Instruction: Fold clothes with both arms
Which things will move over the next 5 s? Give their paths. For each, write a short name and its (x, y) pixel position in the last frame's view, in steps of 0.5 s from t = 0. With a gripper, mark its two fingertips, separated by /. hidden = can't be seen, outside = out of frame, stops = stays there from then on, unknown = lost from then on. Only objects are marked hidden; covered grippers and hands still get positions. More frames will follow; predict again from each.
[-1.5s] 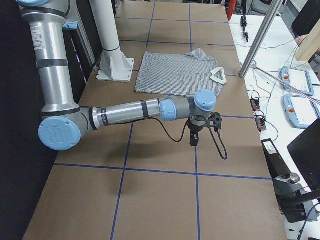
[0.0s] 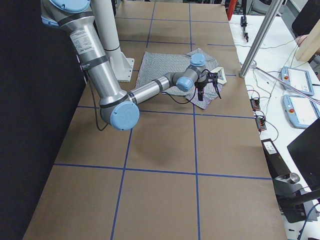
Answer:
robot's left gripper: outside outside outside outside outside outside (190, 1)/(189, 3) (195, 21)/(194, 24) (197, 42)/(198, 45) (198, 48)/(198, 51) (199, 49)/(199, 52)
robot's right gripper: (202, 90)/(201, 101) (205, 97)/(202, 108) (204, 104)/(202, 112) (205, 106)/(203, 111) (204, 102)/(204, 102) (203, 82)/(203, 82) (207, 79)/(207, 80) (210, 74)/(208, 82) (206, 75)/(204, 86) stops

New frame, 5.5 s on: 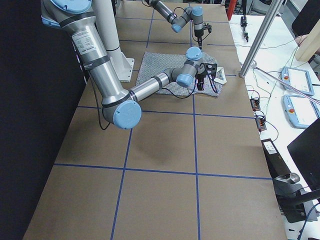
robot's left gripper: (200, 51)/(200, 51) (201, 57)/(201, 57) (204, 62)/(204, 62) (191, 58)/(192, 60) (177, 49)/(178, 51) (175, 48)/(176, 50) (175, 48)/(176, 50) (175, 48)/(176, 50) (175, 48)/(175, 49) (167, 50)/(169, 52) (152, 50)/(154, 54)
robot's right gripper: (205, 78)/(203, 89) (204, 79)/(202, 91) (204, 80)/(202, 92) (194, 73)/(190, 85) (160, 77)/(155, 87) (141, 83)/(135, 91) (139, 85)/(135, 91) (140, 87)/(136, 92) (140, 87)/(137, 91) (140, 86)/(139, 87) (142, 83)/(141, 83)

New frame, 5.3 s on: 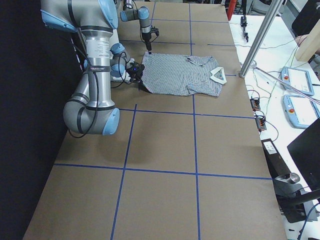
striped polo shirt with white collar: (181, 74) (181, 74) (181, 74) (181, 74) (181, 74) (181, 74) (182, 74) (185, 74) (191, 74) (193, 74) (194, 74)
robot's left gripper: (148, 51)/(150, 55) (144, 51)/(146, 56) (144, 52)/(145, 56) (145, 53)/(145, 56) (146, 53)/(146, 53) (140, 48)/(141, 48) (139, 45)/(139, 45) (165, 50)/(165, 50) (189, 51)/(189, 51) (202, 50)/(202, 50) (204, 53)/(204, 53)
robot's right gripper: (142, 83)/(142, 83) (142, 82)/(142, 83) (142, 83)/(142, 83) (142, 83)/(142, 83) (143, 83)/(143, 83) (141, 82)/(140, 82) (141, 79)/(141, 80) (167, 78)/(167, 78) (195, 83)/(195, 83) (208, 87)/(208, 88) (210, 89)/(210, 90)

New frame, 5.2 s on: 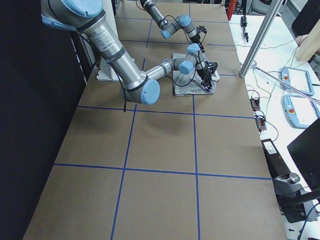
striped polo shirt with white collar: (194, 74) (194, 74) (194, 74) (194, 74) (194, 74) (189, 75) (171, 80) (157, 84) stops
robot's left gripper: (203, 52)/(203, 53) (196, 49)/(197, 50) (194, 50)/(195, 51) (194, 50)/(195, 51) (194, 50)/(195, 51) (193, 50)/(195, 52) (193, 51)/(194, 52) (193, 50)/(194, 51) (181, 53)/(183, 53) (161, 55)/(163, 57) (158, 59)/(160, 62)
robot's right gripper: (211, 87)/(210, 88) (201, 81)/(199, 86) (182, 85)/(179, 90) (176, 90)/(173, 95) (175, 92)/(173, 95) (174, 92)/(174, 92) (150, 87)/(150, 87) (120, 82)/(119, 84) (137, 75)/(133, 82) (161, 71)/(156, 82) (168, 72)/(163, 83)

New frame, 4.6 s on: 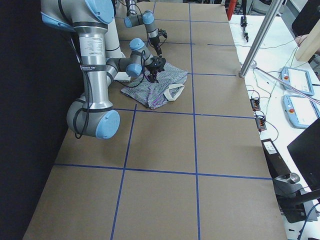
striped polo shirt with white collar: (157, 84) (157, 84) (157, 84) (168, 77) (179, 69) (185, 65) (187, 64) stops
robot's left gripper: (159, 56)/(161, 58) (158, 60)/(160, 62) (164, 59)/(164, 59) (176, 54)/(176, 54) (199, 52)/(199, 52) (214, 48)/(214, 48) (202, 44)/(204, 46) (198, 45)/(200, 47) stops
robot's right gripper: (163, 72)/(158, 82) (168, 73)/(163, 83) (168, 73)/(163, 83) (169, 71)/(164, 82) (170, 69)/(165, 80) (170, 69)/(165, 79) (171, 62)/(167, 72) (167, 63)/(161, 72) (163, 67)/(157, 74) (161, 68)/(157, 74) (160, 69)/(158, 71)

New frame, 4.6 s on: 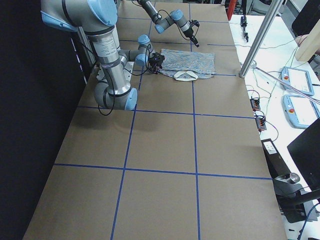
striped polo shirt with white collar: (187, 64) (187, 64) (187, 64) (186, 65) (186, 66) (186, 66) (186, 66) (185, 66) (184, 67) (182, 67) (181, 68)
robot's left gripper: (197, 47)/(198, 48) (197, 47)/(198, 48) (196, 47)/(198, 48) (179, 52)/(180, 52) (161, 51)/(163, 52) (154, 53)/(157, 55) (153, 54)/(155, 56) (154, 54)/(154, 54) (154, 50)/(154, 50) (153, 53)/(154, 53) (151, 55)/(153, 57)
robot's right gripper: (161, 68)/(157, 73) (160, 69)/(159, 70) (160, 68)/(160, 68) (159, 68)/(159, 68) (158, 68)/(158, 68) (158, 68)/(158, 68) (158, 68)/(158, 68) (158, 69)/(158, 69) (155, 68)/(155, 68) (152, 69)/(152, 69) (152, 69)/(152, 69)

